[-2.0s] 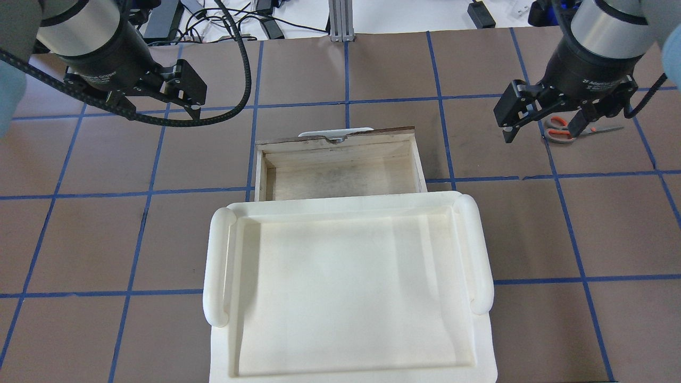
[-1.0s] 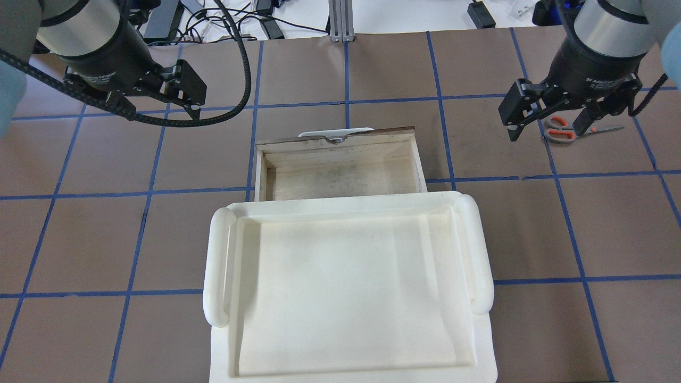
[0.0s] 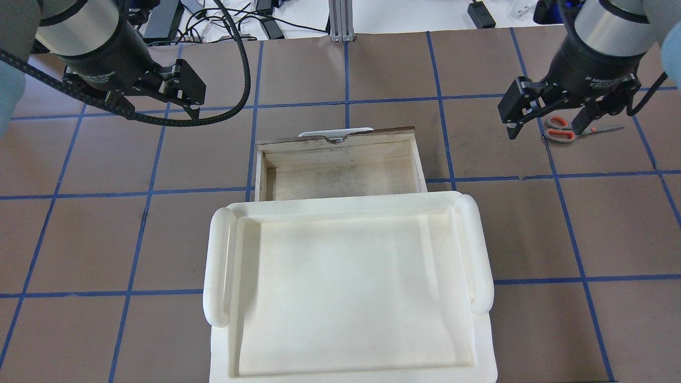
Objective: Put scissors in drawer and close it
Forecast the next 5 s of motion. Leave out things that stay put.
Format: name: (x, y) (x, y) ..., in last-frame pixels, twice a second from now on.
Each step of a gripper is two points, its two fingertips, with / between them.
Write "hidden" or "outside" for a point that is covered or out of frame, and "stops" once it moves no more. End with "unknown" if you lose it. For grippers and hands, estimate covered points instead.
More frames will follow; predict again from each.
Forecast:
robot's right gripper: (518, 133)/(577, 127) (555, 118)/(605, 101) (587, 117)/(618, 89) (604, 126)/(613, 93) (605, 137)/(599, 104) (602, 135)/(588, 104) (596, 136)/(581, 107) (589, 139)/(575, 111) (587, 139)/(574, 113) (583, 133)/(578, 122) (590, 127)/(584, 116)

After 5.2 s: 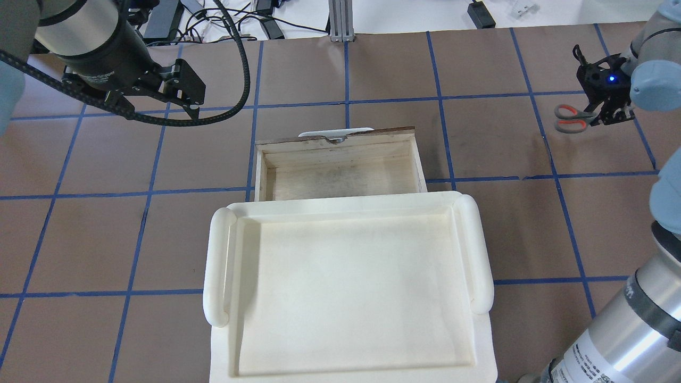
scissors with orange and grey handles: (593, 117) (570, 101) (506, 99) (430, 117) (379, 148) (344, 173) (340, 186) stops
robot's left gripper: (135, 115)/(195, 114) (135, 115)/(195, 114) (135, 115)/(194, 114) (134, 115)/(194, 114) (134, 116)/(193, 115) (133, 116)/(193, 115) (133, 116)/(193, 115) (137, 116)/(196, 114) (161, 128)/(216, 127) (225, 122)/(275, 121) (287, 117)/(332, 111)
robot's right gripper: (594, 121)/(588, 110) (575, 104)/(568, 92) (511, 103)/(504, 91) (425, 127)/(420, 114) (367, 163)/(364, 149) (346, 185)/(344, 171) (339, 197)/(337, 180) (343, 184)/(344, 142) (398, 119)/(428, 84) (470, 97)/(520, 81) (480, 100)/(534, 93)

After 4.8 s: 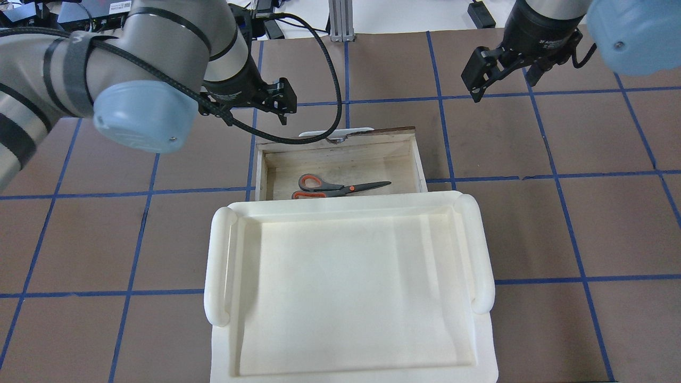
wooden drawer with white handle: (339, 170) (339, 170) (339, 170) (339, 170) (339, 170) (339, 170) (339, 170) (339, 171) (340, 176) (342, 186) (343, 203)
robot's left gripper: (263, 121)/(311, 116) (302, 108)/(346, 101) (312, 109)/(352, 103) (314, 120)/(352, 115) (312, 128)/(348, 124) (313, 133)/(349, 129) (316, 143)/(352, 139) (316, 148)/(352, 145) (318, 149)/(355, 146) (314, 151)/(353, 149) (312, 164)/(352, 163)
robot's right gripper: (481, 101)/(534, 90) (480, 103)/(535, 97) (481, 108)/(536, 101) (482, 110)/(537, 104) stops

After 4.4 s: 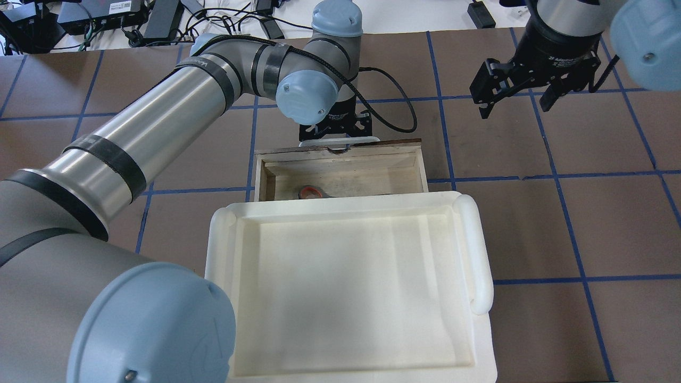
wooden drawer with white handle: (342, 182) (343, 199) (344, 216) (345, 229) hidden hidden hidden hidden hidden hidden hidden
robot's left gripper: (315, 150)/(353, 148) (312, 159)/(352, 157) (310, 181)/(351, 180) (306, 200)/(350, 201) (304, 209)/(349, 211) (302, 192)/(347, 193) (273, 153)/(323, 151) (245, 134)/(301, 130) (186, 119)/(243, 113) (161, 106)/(220, 98) (161, 110)/(221, 105)

